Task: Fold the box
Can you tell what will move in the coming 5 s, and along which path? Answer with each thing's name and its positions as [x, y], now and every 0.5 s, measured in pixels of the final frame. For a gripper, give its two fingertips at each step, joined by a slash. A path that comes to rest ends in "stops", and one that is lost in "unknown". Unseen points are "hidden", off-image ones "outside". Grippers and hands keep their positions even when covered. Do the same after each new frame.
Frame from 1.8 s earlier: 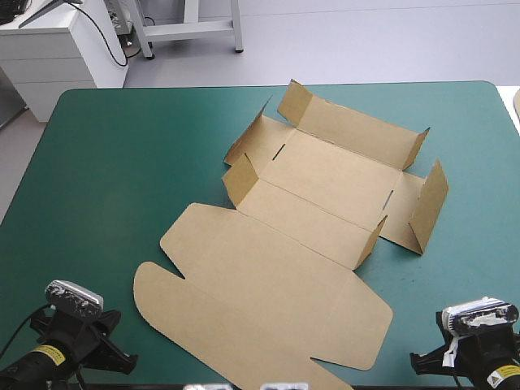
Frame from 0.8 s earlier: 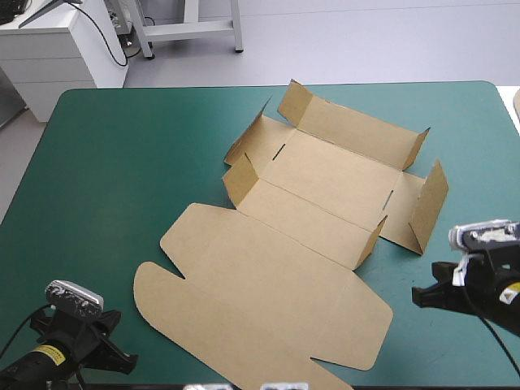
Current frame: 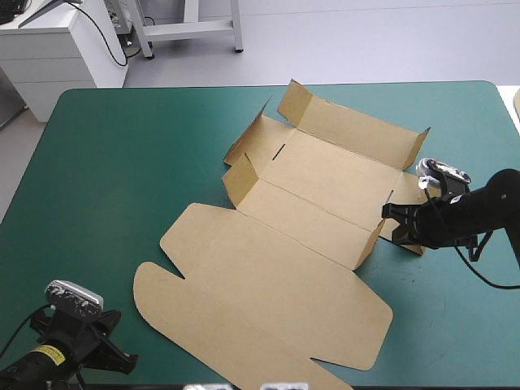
brown cardboard box: [292, 239] [292, 239] [292, 239] [290, 239] [299, 238] [321, 231] [283, 239] [255, 261] [252, 266] [251, 271] [250, 273]
right gripper: [392, 239]/[401, 219] [375, 235]/[390, 231] [368, 236]/[382, 241] [377, 238]/[383, 239] [377, 218]/[381, 219] [367, 174]/[372, 173] [314, 168]/[317, 163] [272, 180]/[273, 175] [265, 183]/[266, 178] [264, 191]/[267, 174] [276, 183]/[282, 160]

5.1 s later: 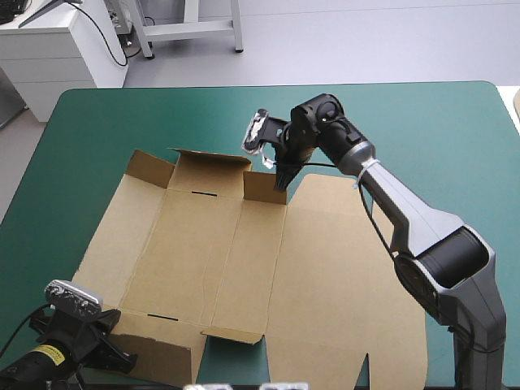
left gripper: [114, 319]/[109, 315] [114, 319]/[109, 315] [114, 307]/[109, 304] [115, 242]/[108, 238] [86, 227]/[78, 224] [76, 237]/[67, 239] [104, 249]/[91, 255] [122, 260]/[109, 266] [123, 262]/[116, 266] [123, 259]/[119, 262] [130, 232]/[126, 233]
right gripper: [280, 179]/[288, 154] [393, 126]/[412, 105] [455, 213]/[475, 191] [455, 224]/[476, 201] stops

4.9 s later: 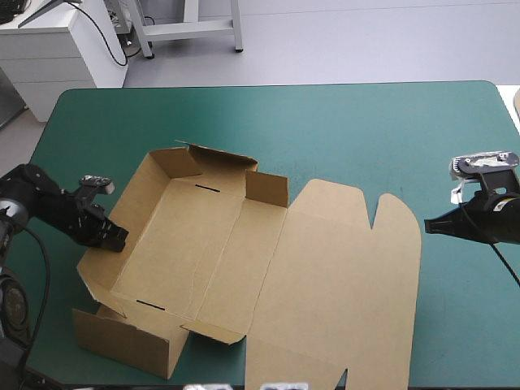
brown cardboard box: [252, 270] [260, 248] [285, 254] [311, 260] [323, 261] [331, 261] [338, 260] stops
left gripper: [123, 246]/[119, 248] [155, 186]/[152, 183] [216, 173]/[214, 169] [277, 162]/[276, 156] [299, 162]/[299, 154] [311, 165]/[311, 156] [323, 167]/[323, 158] [323, 170]/[323, 159] stops
right gripper: [455, 223]/[477, 199] [455, 223]/[477, 199] [455, 223]/[477, 199] [455, 223]/[477, 199] [451, 195]/[471, 174] [446, 161]/[463, 142] [440, 127]/[456, 112] [433, 144]/[447, 131] [426, 161]/[438, 149] [419, 179]/[429, 169] [411, 200]/[422, 187]

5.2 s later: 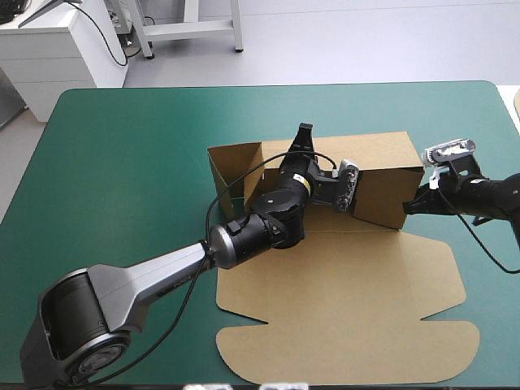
brown cardboard box: [336, 262] [336, 262] [337, 261] [339, 259] [341, 257] [336, 259] [326, 265] [317, 269] [317, 265] [314, 258] [307, 244]
left gripper: [323, 174]/[323, 163] [323, 174]/[323, 163] [323, 174]/[323, 163] [323, 177]/[323, 161] [327, 197]/[324, 159] [323, 214]/[316, 168] [226, 166]/[198, 131] [146, 129]/[102, 104] [123, 134]/[87, 113] [106, 138]/[76, 120] [106, 141]/[76, 122]
right gripper: [409, 209]/[419, 193] [409, 220]/[412, 203] [403, 216]/[405, 197] [397, 201]/[402, 185] [390, 192]/[397, 181] [386, 192]/[392, 184] [380, 196]/[386, 190] [373, 196]/[379, 191] [362, 176]/[368, 173] [351, 160]/[357, 158] [347, 148]/[358, 145]

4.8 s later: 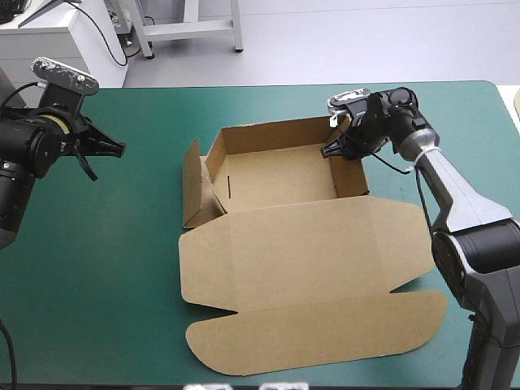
brown cardboard box: [307, 245] [306, 241] [307, 243] [309, 245] [329, 217] [352, 179] [328, 182] [304, 186] [283, 189] [270, 193] [258, 196]
left gripper: [106, 141]/[76, 122] [106, 142]/[76, 123] [106, 145]/[78, 126] [107, 148]/[79, 130] [101, 139]/[80, 130] [98, 125]/[87, 128] [126, 120]/[118, 123] [154, 116]/[149, 119] [177, 114]/[173, 117] [176, 121]/[171, 126] [176, 128]/[169, 135]
right gripper: [345, 156]/[352, 154] [352, 129]/[371, 123] [350, 143]/[364, 139] [347, 157]/[357, 155] [380, 135]/[388, 133] [424, 95]/[432, 94] [399, 97]/[407, 95] [375, 98]/[383, 96] [352, 100]/[360, 98] [337, 102]/[345, 101] [322, 105]/[330, 103]

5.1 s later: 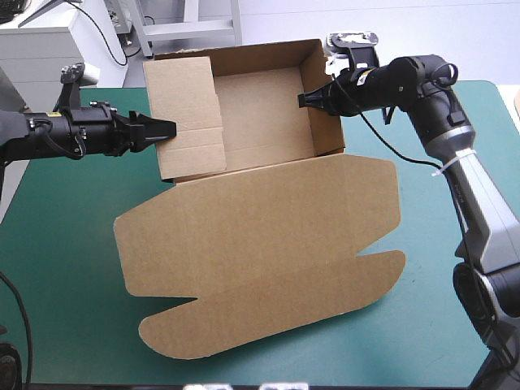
brown cardboard box: [255, 197] [252, 202] [246, 209] [266, 221] [261, 259] [260, 268] stops
left gripper: [175, 129]/[168, 136] [178, 146]/[167, 150] [169, 143]/[161, 143] [189, 151]/[181, 151] [195, 183]/[187, 183] [204, 197]/[189, 195] [213, 196]/[181, 189] [188, 157]/[156, 150] [139, 206]/[108, 191] [105, 268]/[80, 256] [99, 310]/[89, 306]
right gripper: [318, 106]/[327, 104] [309, 115]/[317, 114] [313, 123]/[321, 122] [324, 131]/[332, 130] [314, 171]/[322, 169] [313, 184]/[325, 182] [308, 172]/[335, 165] [309, 158]/[342, 151] [313, 166]/[340, 162] [313, 176]/[330, 173] [314, 180]/[322, 177]

